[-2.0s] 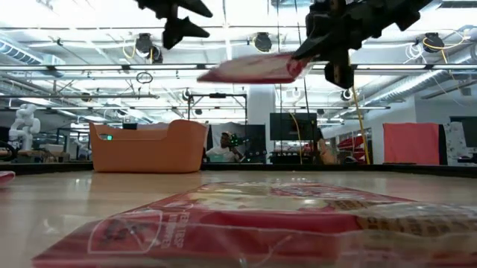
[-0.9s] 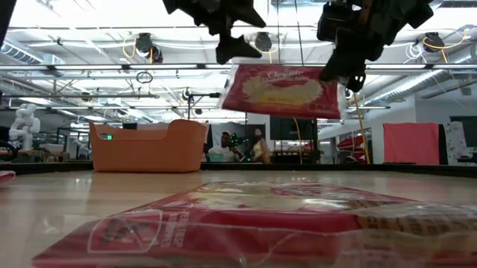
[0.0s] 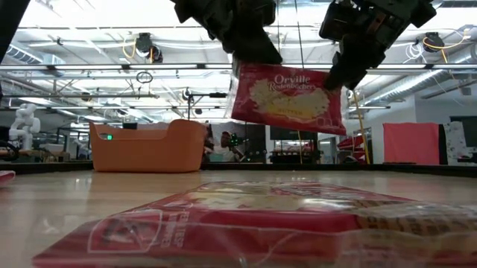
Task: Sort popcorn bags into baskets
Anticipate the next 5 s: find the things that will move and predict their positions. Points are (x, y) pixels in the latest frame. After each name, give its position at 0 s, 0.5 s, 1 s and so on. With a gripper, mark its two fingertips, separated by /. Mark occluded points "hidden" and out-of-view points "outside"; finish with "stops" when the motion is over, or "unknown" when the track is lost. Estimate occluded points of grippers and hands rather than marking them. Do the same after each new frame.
red popcorn bag: (288, 98) (288, 97) (289, 100) (288, 99) (288, 98) (287, 87) (265, 66) (216, 55) (188, 63) (181, 85) (178, 109)
robot's left gripper: (277, 71)/(278, 61) (276, 67)/(276, 66) (272, 78)/(274, 66) (269, 90)/(272, 80) (271, 87)/(272, 83) (272, 82)/(273, 79) (256, 46)/(257, 43) (204, 43)/(206, 42) (176, 55)/(179, 53) (181, 76)/(183, 74) (175, 104)/(177, 103)
robot's right gripper: (326, 87)/(326, 87) (325, 87)/(325, 87) (325, 87)/(325, 87) (323, 86)/(323, 86) (322, 85)/(322, 86) (320, 66)/(319, 78) (339, 48)/(339, 60) (344, 36)/(346, 48) (345, 36)/(346, 49) (344, 45)/(346, 57) (344, 46)/(346, 58)

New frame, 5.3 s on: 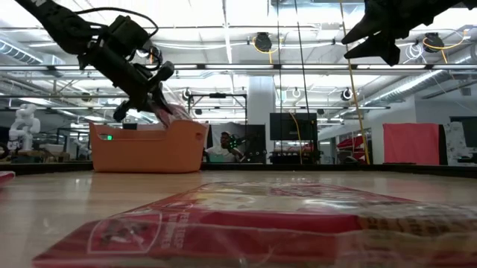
red popcorn bag: (176, 123) (168, 130) hidden hidden hidden hidden hidden hidden hidden hidden hidden
red popcorn bag: (3, 177) (3, 177) (3, 177) (3, 177) (3, 177) (3, 177) (3, 177) (3, 177) (3, 180) (3, 183) (41, 166)
robot's left gripper: (171, 115)/(174, 113) (166, 123)/(168, 121) (161, 133)/(171, 125) (160, 122)/(174, 113) (166, 104)/(180, 95) (134, 99)/(151, 87) (53, 111)/(71, 100) (9, 154)/(30, 141) outside/(11, 171) outside (91, 123)/(91, 123)
robot's right gripper: (342, 44)/(345, 57) (331, 45)/(334, 58) (324, 46)/(328, 59) (325, 47)/(329, 60) (325, 46)/(329, 59) (335, 48)/(337, 63) (336, 48)/(338, 64) (324, 45)/(332, 62) (287, 27)/(294, 47) (264, 19)/(269, 41) (263, 25)/(269, 47)

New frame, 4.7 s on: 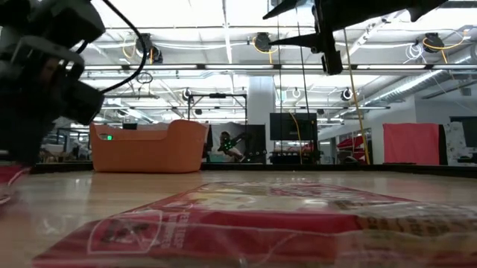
red popcorn bag: (3, 182) (66, 155) (81, 153) (85, 148) (89, 145) (96, 127) (151, 76) (238, 10) (283, 26) (297, 57) (298, 72)
robot's left gripper: (25, 165)/(25, 165) (117, 106)/(117, 106) (124, 104)/(124, 104) (131, 93)/(131, 93) (134, 91)/(134, 91) (141, 78)/(142, 77) (131, 48)/(130, 12) outside (232, 39)/outside (272, 48)/(264, 3) (273, 52)/(272, 43)
robot's right gripper: (263, 21)/(269, 44) (261, 14)/(267, 38) (180, 43)/(193, 79) (130, 87)/(145, 127) (129, 121)/(139, 143) (127, 112)/(128, 115) (175, 59)/(176, 62) (249, 3)/(249, 6) (298, 12)/(299, 15) (310, 36)/(310, 39) (310, 50)/(310, 52)

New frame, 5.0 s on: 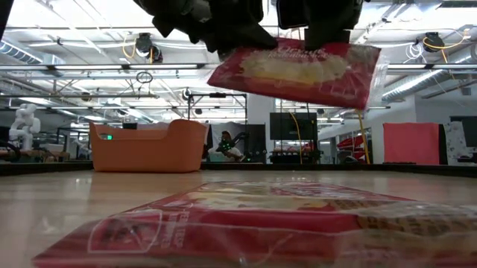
red popcorn bag: (298, 72) (279, 54) hidden hidden hidden hidden hidden hidden hidden hidden hidden
robot's left gripper: (273, 52)/(272, 43) (261, 32)/(260, 27) outside outside outside outside outside outside outside outside outside
robot's right gripper: (310, 50)/(310, 52) (289, 35)/(291, 46) outside outside outside outside outside outside outside outside outside

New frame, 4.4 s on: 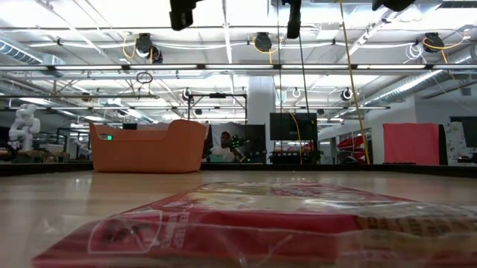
red popcorn bag: hidden hidden hidden (203, 1) (192, 24) (171, 62) (147, 102) (136, 120) (130, 132) (130, 135) (129, 139)
robot's left gripper: outside outside outside outside (200, 16)/(200, 11) (161, 69)/(163, 65) (138, 101)/(140, 99) (135, 114)/(138, 112) (131, 127)/(133, 125) (133, 128)/(139, 124) (126, 131)/(140, 124)
robot's right gripper: outside outside outside outside/(248, 9) outside/(263, 19) outside/(271, 27) outside/(272, 30) stops

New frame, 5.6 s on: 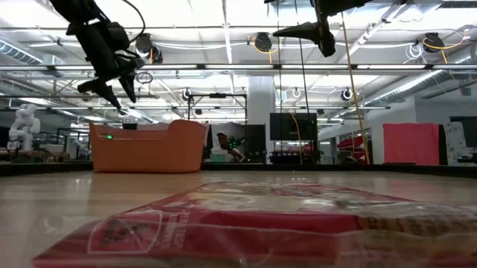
red popcorn bag: (274, 223) (274, 223) (274, 223) (274, 223) (274, 223) (274, 223) (274, 223) (274, 223) (279, 225) (216, 180) (215, 121)
robot's left gripper: (121, 110)/(135, 103) (111, 131)/(124, 127) (117, 134)/(124, 133) (114, 139)/(121, 138) (130, 92)/(136, 87) (129, 62)/(132, 53) (95, 41)/(96, 29) (83, 50)/(84, 36) (88, 59)/(90, 44) (106, 58)/(107, 41) (156, 71)/(156, 42)
robot's right gripper: (265, 3)/(273, 33) (267, 12)/(276, 41) (269, 7)/(277, 39) outside/(278, 30) outside/(297, 36) (323, 71)/(360, 120) (318, 115)/(366, 166) (306, 152)/(356, 198) (317, 185)/(337, 204) (249, 129)/(249, 129) (236, 58)/(236, 58)

